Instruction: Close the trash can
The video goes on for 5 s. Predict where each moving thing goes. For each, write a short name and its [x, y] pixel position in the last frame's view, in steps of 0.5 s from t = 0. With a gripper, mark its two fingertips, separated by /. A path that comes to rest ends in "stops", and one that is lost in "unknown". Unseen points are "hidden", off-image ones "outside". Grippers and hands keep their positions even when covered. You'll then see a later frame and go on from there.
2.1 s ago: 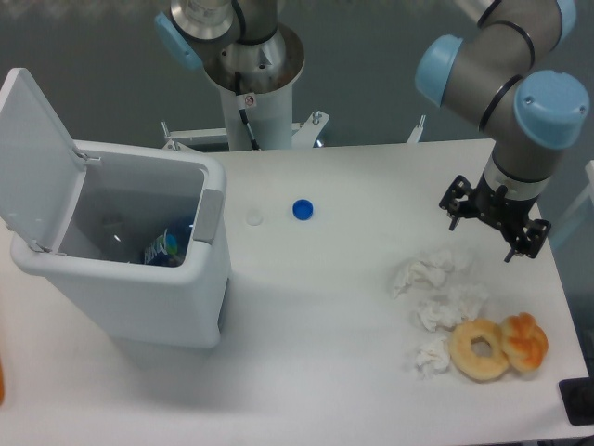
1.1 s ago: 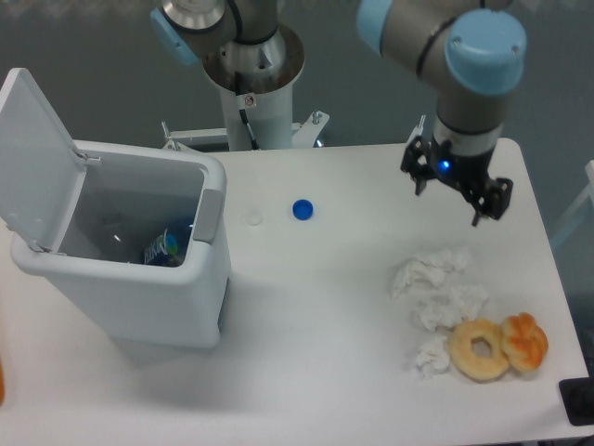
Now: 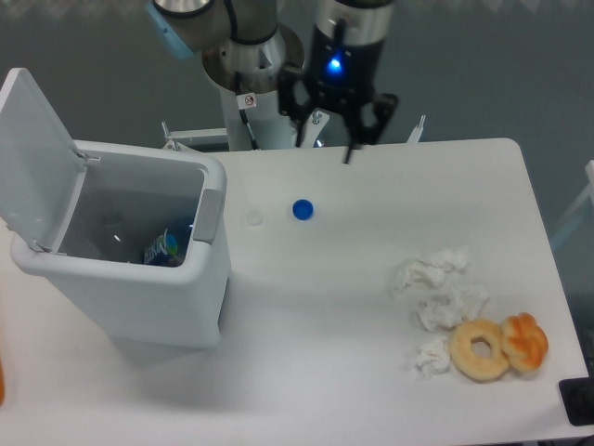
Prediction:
white trash can lid: [34, 160] [34, 160] [34, 160] [34, 160] [34, 160] [34, 160] [34, 160] [49, 164] [38, 164] [42, 165] [60, 176]
gripper: [341, 160]/[310, 149] [237, 131]/[237, 131] [143, 104]/[143, 104] [25, 93]/[25, 93] outside outside outside outside [4, 104]/[4, 104] [20, 105]/[20, 105] [65, 119]/[65, 119]

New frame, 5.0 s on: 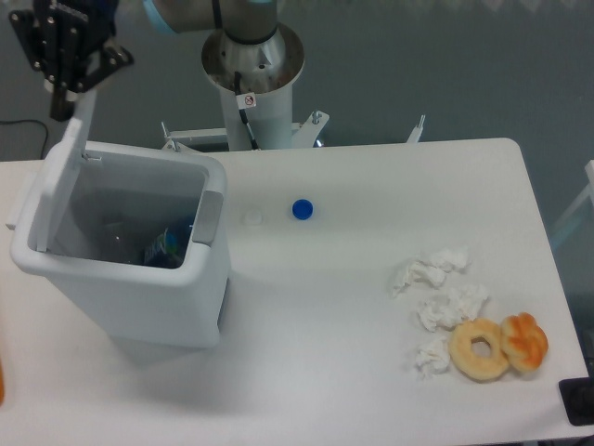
white trash can lid: [60, 176] [84, 186] [100, 194] [106, 198] [110, 202] [113, 205] [114, 208] [114, 207] [113, 202] [110, 197] [76, 178]
gripper: [65, 119]/[65, 119] [119, 141]/[119, 141] [160, 168]/[160, 168] [174, 185]/[174, 185] [180, 196]/[180, 196] [185, 211]/[185, 211] [200, 228]/[200, 228] [199, 225]/[199, 225] [194, 211]/[194, 211] [188, 200]/[188, 200] [183, 197]/[183, 197]

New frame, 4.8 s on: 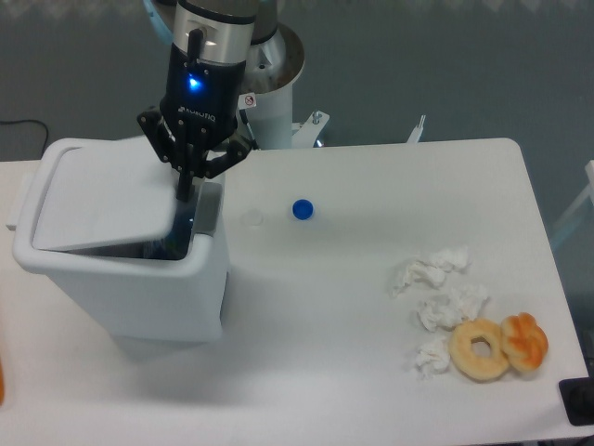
white trash can lid: [108, 194] [35, 158] [35, 158] [35, 158] [35, 158] [35, 158] [36, 160] [40, 163] [68, 178] [89, 188] [106, 196]
gripper: [185, 198]/[185, 198] [180, 192]/[180, 192] [123, 161]/[122, 161] [141, 153]/[66, 123] [78, 115]/outside [49, 118]/outside [82, 150]/outside [85, 150]/[2, 121] [159, 165]/[78, 147] [196, 195]/[119, 180] [235, 223]/[163, 212]

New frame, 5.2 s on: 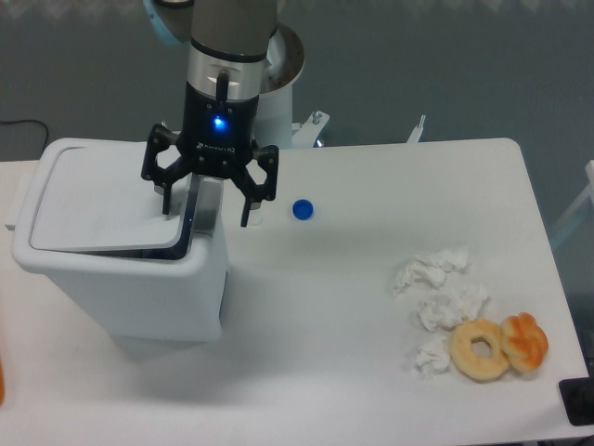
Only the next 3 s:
white trash can lid: [111, 199] [114, 202] [119, 205] stops
gripper: [244, 225]/[173, 213] [243, 226]/[175, 213] [250, 230]/[184, 218] [251, 227]/[183, 216] [314, 236]/[245, 224] [453, 258]/[391, 241] [522, 283]/[466, 259]

